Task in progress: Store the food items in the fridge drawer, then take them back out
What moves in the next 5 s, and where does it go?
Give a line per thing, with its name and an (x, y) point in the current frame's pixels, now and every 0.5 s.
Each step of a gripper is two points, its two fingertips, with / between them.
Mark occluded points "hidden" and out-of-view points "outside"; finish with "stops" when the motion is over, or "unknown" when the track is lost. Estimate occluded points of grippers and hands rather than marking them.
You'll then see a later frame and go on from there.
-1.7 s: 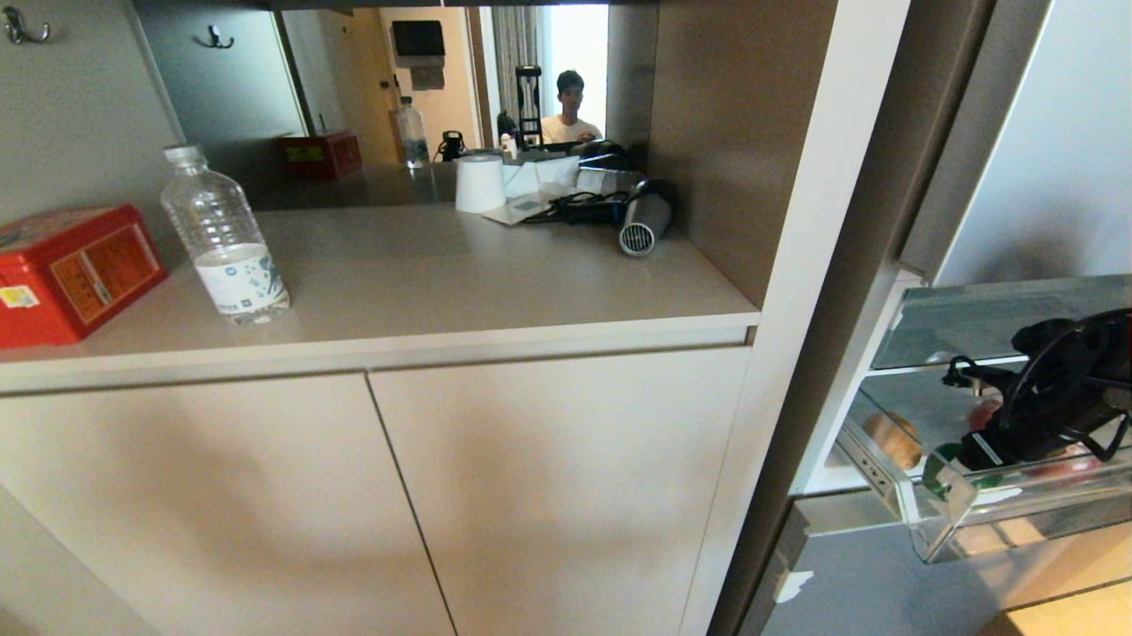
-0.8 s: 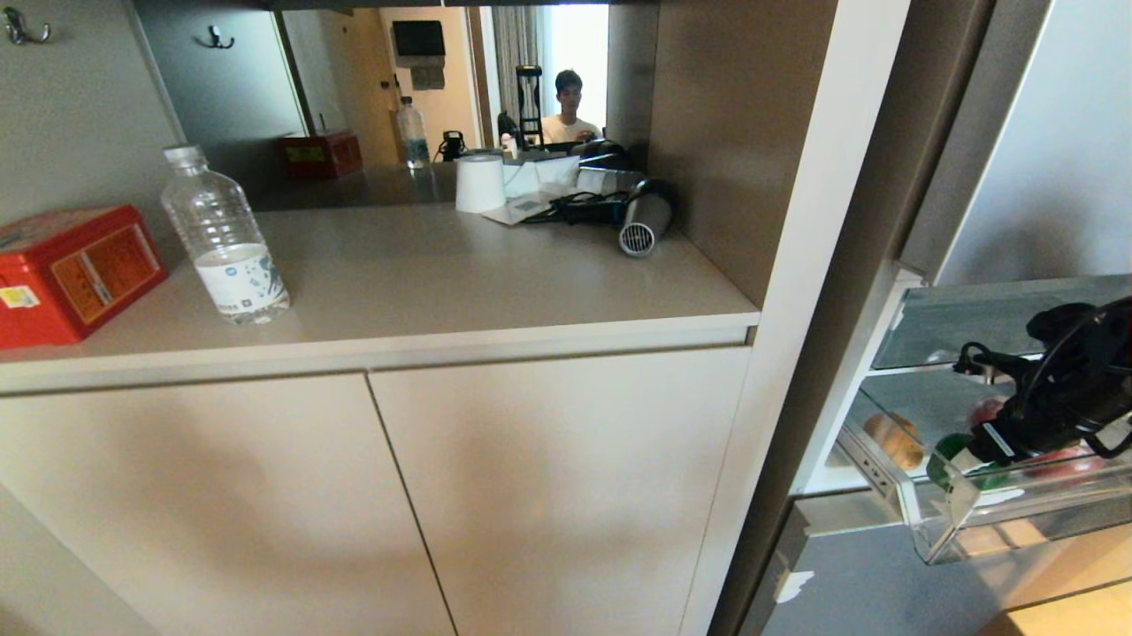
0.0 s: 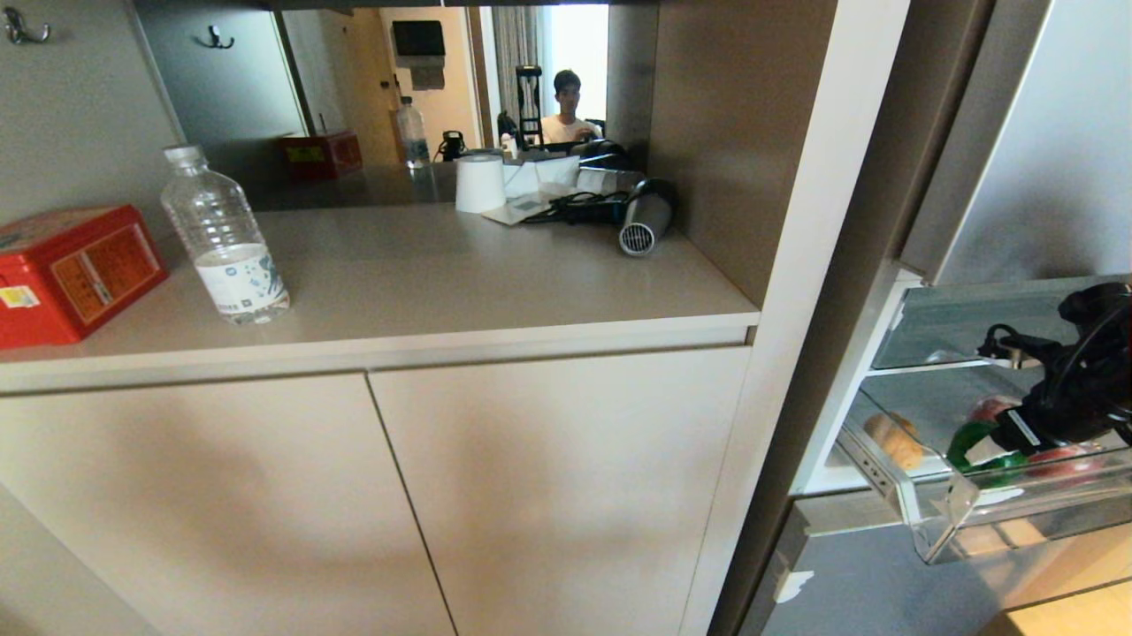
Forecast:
green bell pepper: (987, 454) (1008, 445) (1028, 437) (1047, 439) (1049, 444) (972, 451) (869, 401) (754, 305) (680, 260) (670, 251) (666, 258)
robot's right gripper: (963, 446)/(1009, 435) (987, 433)/(1040, 424) (1007, 430)/(1064, 422) (1025, 433)/(1085, 424) (1028, 436)/(1085, 424) (969, 459)/(1014, 432) (840, 397)/(876, 361) (747, 301)/(786, 282) (664, 252)/(714, 245) (653, 245)/(706, 243) (641, 257)/(692, 256)

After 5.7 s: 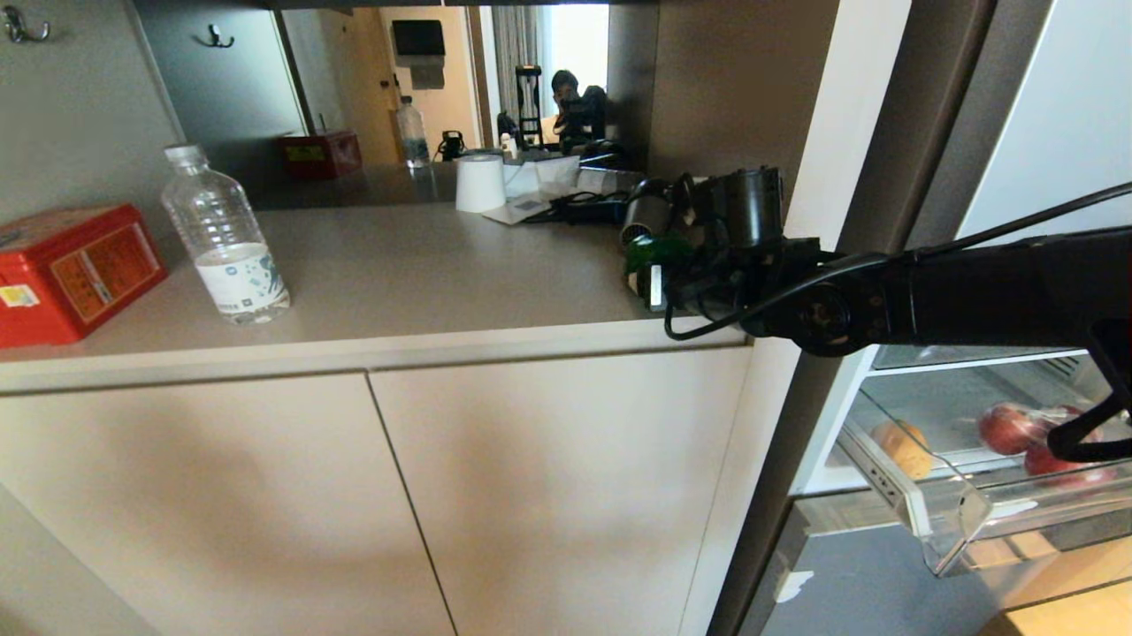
robot's right gripper: (635, 267)/(696, 264) (629, 260)/(703, 258) (643, 243)/(725, 240) (744, 322)/(750, 321) (917, 428)/(919, 428) (1010, 438)/(1013, 438) (1000, 413)/(1007, 415) (961, 406)/(1021, 420) (938, 408)/(1014, 426) (916, 400)/(993, 418) (899, 408)/(974, 423)

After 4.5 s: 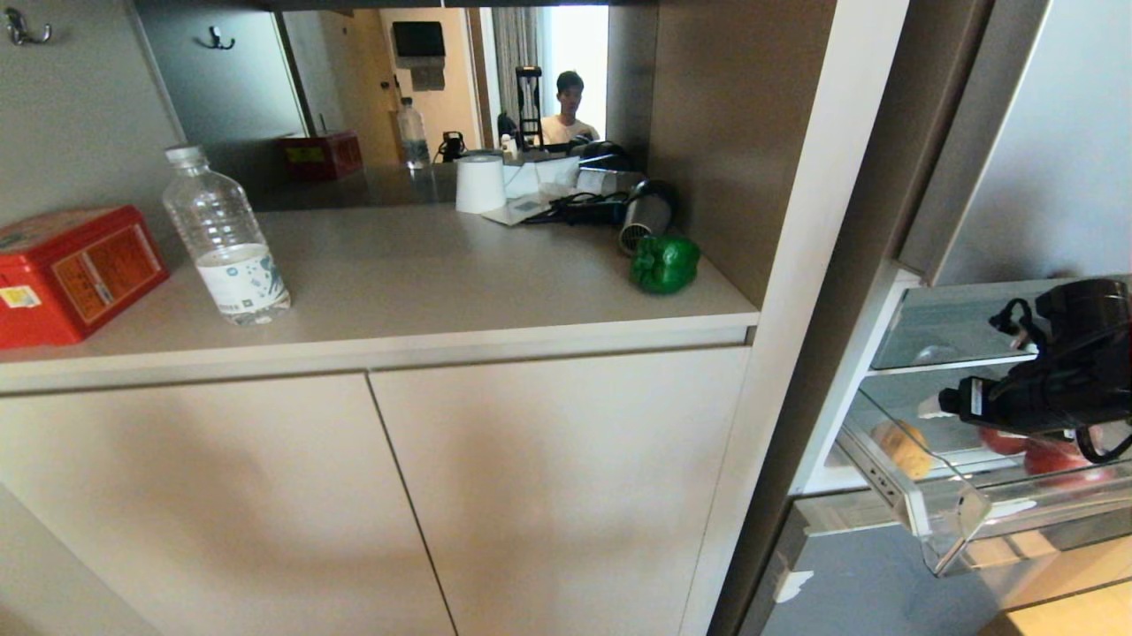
yellow potato: (900, 447) (900, 447) (900, 447) (901, 448) (905, 453) (905, 453) (910, 446) (915, 440) (927, 435) (951, 431) (978, 432)
robot's right gripper: (917, 401)/(994, 419) (900, 406)/(975, 423) (889, 416)/(962, 430) (878, 422)/(950, 435) (874, 430)/(945, 442) (869, 431)/(939, 443) (882, 433)/(923, 440) (887, 421)/(927, 428) (899, 422)/(940, 429) (922, 421)/(968, 429) (952, 412)/(1002, 420)

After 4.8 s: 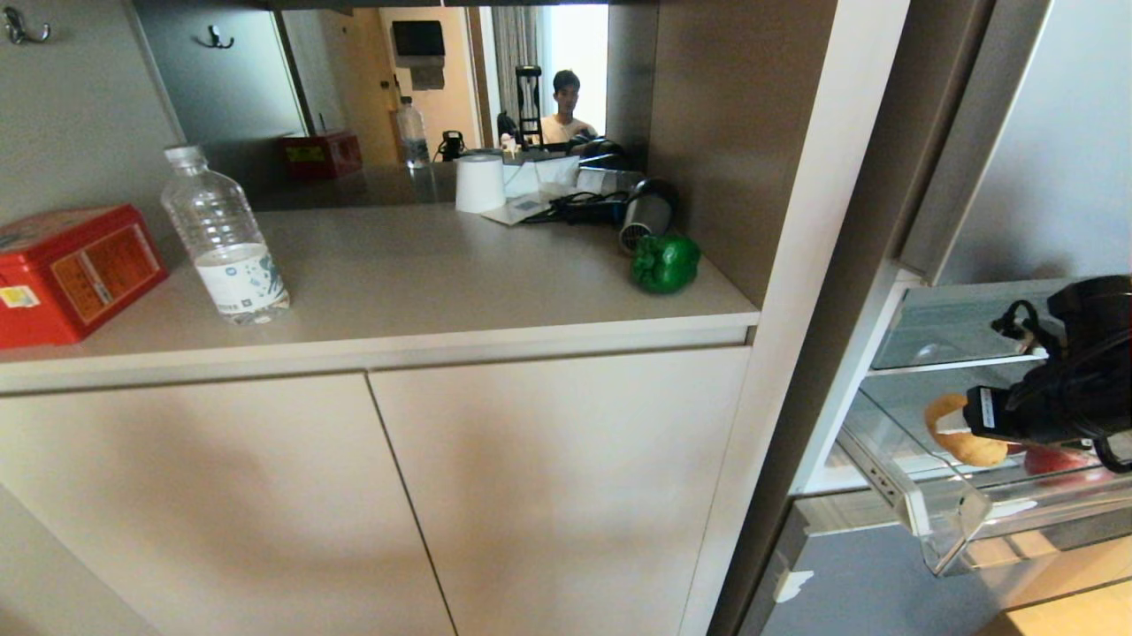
yellow potato: (966, 429) (995, 436) (983, 435) (861, 401) (762, 322) (663, 244) (604, 247) (587, 255) (585, 260) stops
robot's right gripper: (939, 415)/(987, 423) (971, 412)/(1024, 420) (971, 431)/(1025, 428) (835, 408)/(880, 387) (717, 306)/(762, 284) (648, 246)/(691, 229) (591, 252)/(633, 241) (573, 260)/(615, 250) (573, 269)/(614, 259) (565, 278)/(621, 264) (557, 279)/(624, 263)

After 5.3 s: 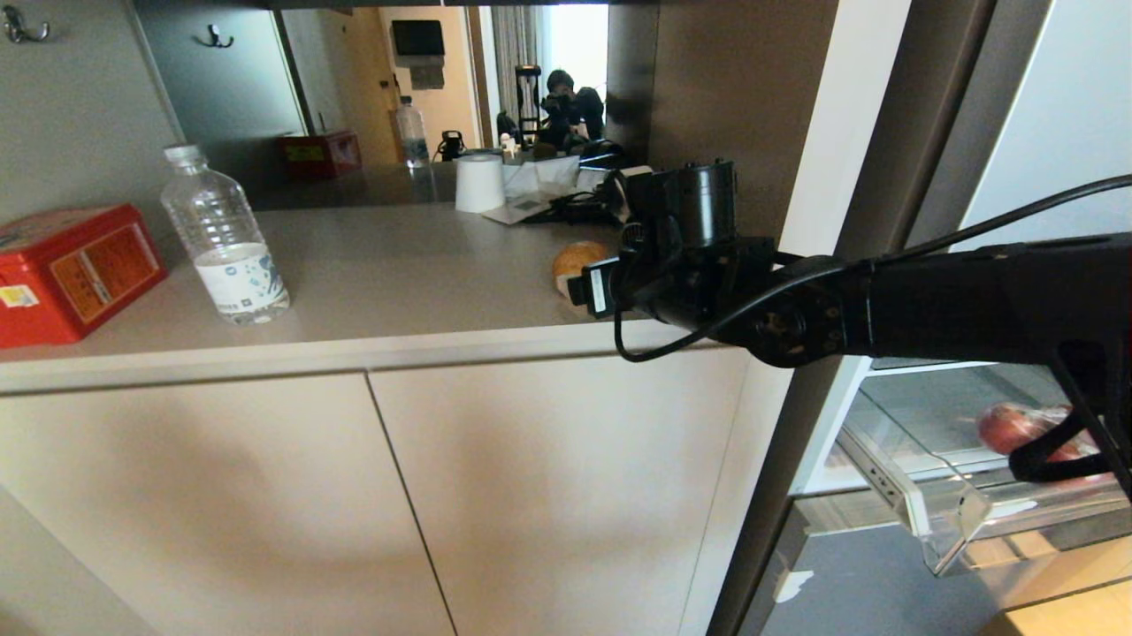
clear plastic fridge drawer: (1012, 463) (1012, 463) (1012, 463) (1012, 463) (1012, 463) (1012, 463) (1005, 456) (996, 447) (969, 415) (952, 392) (952, 392)
bag of red apples: (1042, 442) (1042, 442) (1042, 442) (1042, 442) (1042, 442) (1042, 442) (1034, 435) (1021, 425) (975, 391) (943, 371) (943, 371)
robot's right gripper: (562, 269)/(635, 252) (613, 278)/(666, 263) (746, 351)/(748, 350) (1054, 435)/(1058, 435) outside outside (1129, 517)/(1130, 519) (1073, 487)/(1075, 488) (1005, 430)/(1007, 431) (971, 410)/(973, 411) (990, 421)/(992, 422)

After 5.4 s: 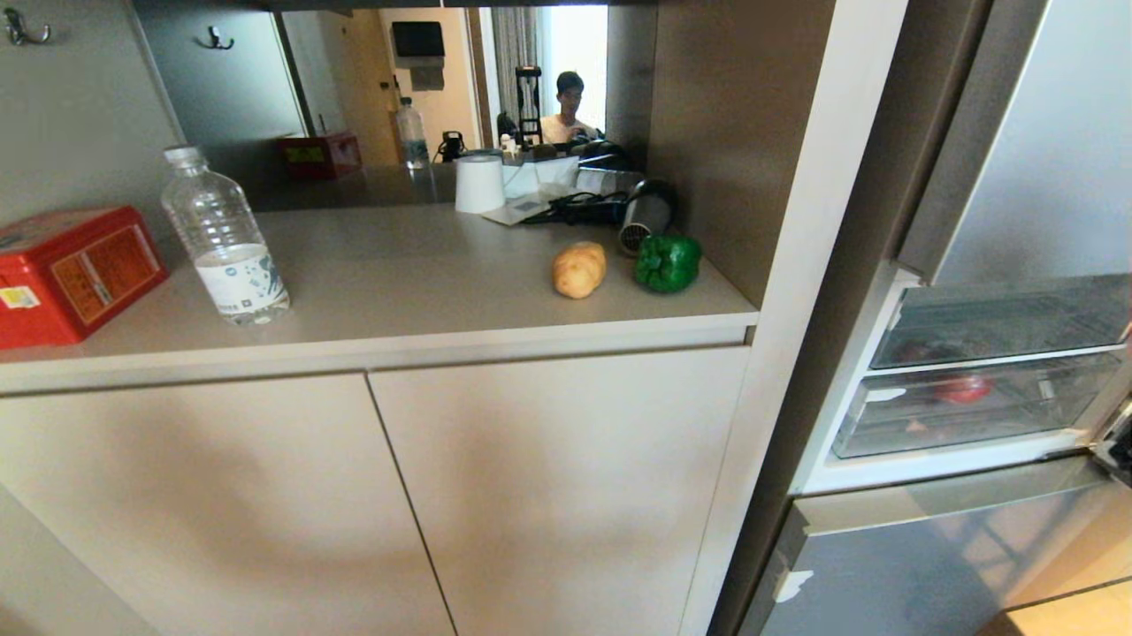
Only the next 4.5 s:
green bell pepper: (667, 263) (667, 263) (667, 263) (665, 264) (588, 267) (428, 277) (290, 297) (251, 304) stops
yellow potato: (580, 270) (580, 270) (580, 270) (579, 270) (499, 277) (327, 298) (169, 329) (124, 341) stops
clear plastic fridge drawer: (952, 392) (952, 392) (952, 392) (950, 391) (868, 372) (715, 343) (607, 334) (582, 336) stops
bag of red apples: (943, 371) (943, 371) (943, 371) (941, 371) (861, 354) (711, 328) (607, 321) (584, 320) stops
robot's right gripper: (1091, 438)/(1093, 440) outside outside outside outside outside outside outside outside outside

